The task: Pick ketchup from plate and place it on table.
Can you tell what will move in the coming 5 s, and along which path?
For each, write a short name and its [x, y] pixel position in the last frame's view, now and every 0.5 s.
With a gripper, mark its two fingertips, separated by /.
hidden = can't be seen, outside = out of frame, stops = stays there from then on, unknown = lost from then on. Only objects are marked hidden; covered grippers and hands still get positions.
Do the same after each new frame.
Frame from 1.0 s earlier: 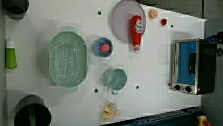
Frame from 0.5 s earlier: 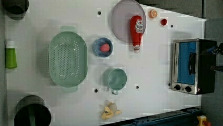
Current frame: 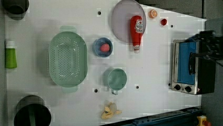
red ketchup bottle: [137, 32] [137, 32] [137, 32] [137, 31] [137, 29] [137, 27] [148, 33] [180, 37] [186, 49] [163, 64] [151, 70]
black robot gripper: [185, 41]/[193, 55] [154, 43]/[166, 50] [144, 37]/[156, 41] [137, 30]/[149, 33] [134, 28]/[144, 30] [130, 27]/[141, 28] [140, 32]/[151, 33] [169, 35]/[182, 35] [176, 45]/[189, 47] [155, 61]/[166, 64] [147, 65]/[158, 69]

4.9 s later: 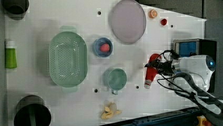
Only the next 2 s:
red ketchup bottle: [153, 70] [147, 71] [144, 71] stops
black robot gripper: [145, 66]/[156, 69] [154, 61]/[164, 68] [180, 48]/[189, 60] [204, 45]/[213, 58] [213, 48]/[222, 61]

